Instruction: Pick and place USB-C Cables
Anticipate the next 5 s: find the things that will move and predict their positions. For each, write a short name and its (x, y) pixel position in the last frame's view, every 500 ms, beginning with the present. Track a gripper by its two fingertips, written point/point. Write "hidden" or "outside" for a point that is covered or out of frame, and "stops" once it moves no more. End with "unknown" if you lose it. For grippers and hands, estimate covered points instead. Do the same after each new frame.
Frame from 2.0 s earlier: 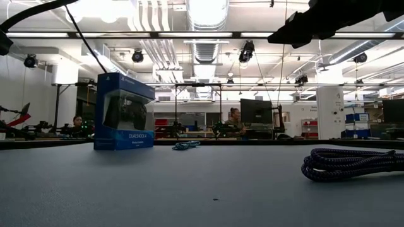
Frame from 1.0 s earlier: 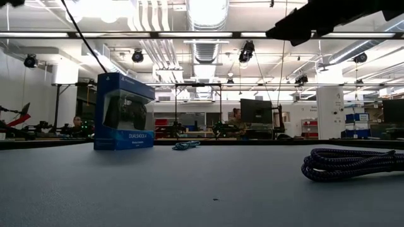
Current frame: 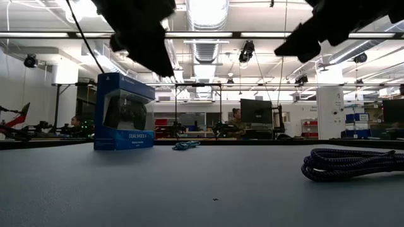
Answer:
purple braided cable: (361, 164) (361, 164) (361, 164) (361, 164) (361, 164) (361, 164) (361, 164) (362, 165) (365, 168) (356, 107) (343, 33)
robot's left gripper: (164, 74)/(169, 73) (178, 87)/(183, 87) (187, 90)/(194, 88) (187, 90)/(194, 89) (188, 90)/(194, 88) (189, 90)/(195, 88) (196, 82)/(202, 79) (207, 50)/(213, 44) (216, 12)/(221, 2) (216, 1)/outside outside
robot's right gripper: (281, 42)/(271, 53) (276, 76)/(267, 80) (274, 62)/(266, 67) (305, 32)/(288, 50) outside/(365, 103) outside/(375, 145) outside/(369, 169) outside/(372, 188) (398, 201)/(394, 200) (363, 132)/(361, 132) (329, 7)/(327, 8)

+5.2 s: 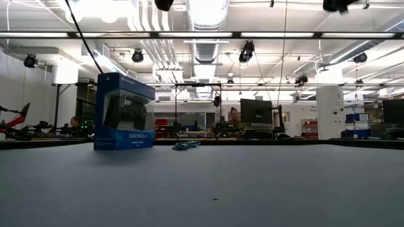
purple braided cable: (338, 4) hidden hidden hidden (289, 2) (289, 3) (267, 5) (161, 7) (56, 9) (73, 19) (64, 30)
robot's left gripper: outside outside outside outside outside outside outside (174, 0)/outside outside (49, 36)/(47, 35) (51, 37)/(49, 36)
robot's right gripper: outside outside outside outside outside outside outside outside outside/(288, 8) outside outside

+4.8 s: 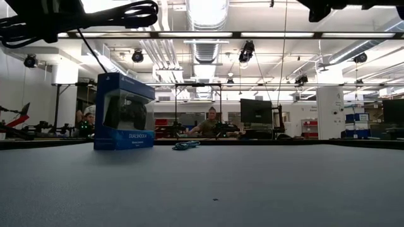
purple braided cable: (73, 23) (49, 41) (24, 54) hidden hidden hidden hidden hidden hidden hidden hidden
robot's left gripper: (51, 37)/(49, 36) (9, 47)/(6, 46) outside outside outside outside outside outside outside outside outside
robot's right gripper: outside (298, 2)/(294, 7) (302, 20)/(298, 24) (302, 16)/(298, 19) stops

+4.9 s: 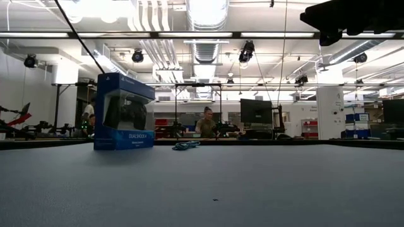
teal braided cable: (186, 146) (186, 146) (186, 146) (186, 146) (186, 146) (185, 146) (185, 146) (185, 146) (188, 146) (198, 133) (218, 100)
robot's left gripper: outside (96, 16)/outside (214, 59)/(220, 53) (203, 118)/(210, 117) (187, 128)/(194, 129) (178, 134)/(186, 136) (179, 136)/(187, 137) (177, 137)/(191, 139) (178, 145)/(189, 147) (185, 144)/(186, 144) (198, 122)/(199, 122)
robot's right gripper: (302, 13)/(299, 17) (302, 15)/(299, 19) (302, 16)/(299, 19) (303, 18)/(299, 22) (303, 21)/(299, 24) (303, 21)/(299, 24) (303, 21)/(299, 24) (303, 21)/(299, 25) (303, 23)/(299, 26) stops

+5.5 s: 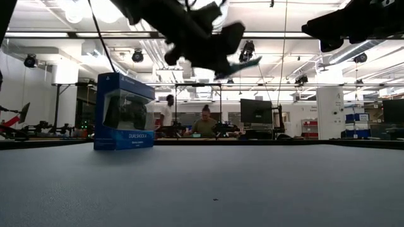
teal braided cable: (237, 68) (247, 38) (254, 5) (221, 6) (117, 49) (32, 40) hidden hidden hidden hidden hidden
robot's left gripper: (223, 70)/(225, 70) (230, 42)/(232, 41) (256, 0)/outside outside (83, 31)/(80, 29) outside outside outside outside outside outside
robot's right gripper: (304, 26)/(300, 30) (316, 18)/(311, 23) (317, 24)/(311, 29) (317, 28)/(311, 33) stops

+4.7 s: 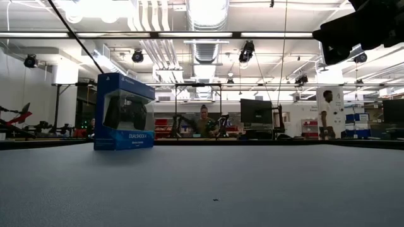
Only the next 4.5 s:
robot's left gripper: outside outside outside outside (189, 41)/(188, 41) (157, 36)/(157, 36) (110, 21)/(110, 21) (88, 27)/(88, 27) (93, 55)/(93, 55) (101, 60)/(101, 60)
robot's right gripper: (317, 30)/(311, 35) (318, 30)/(312, 35) (317, 20)/(311, 26) (314, 7)/(308, 13) (292, 1)/(291, 2) (282, 31)/(282, 31) (283, 39)/(283, 39) (298, 53)/(298, 53) (317, 53)/(317, 53) (311, 64)/(311, 64)

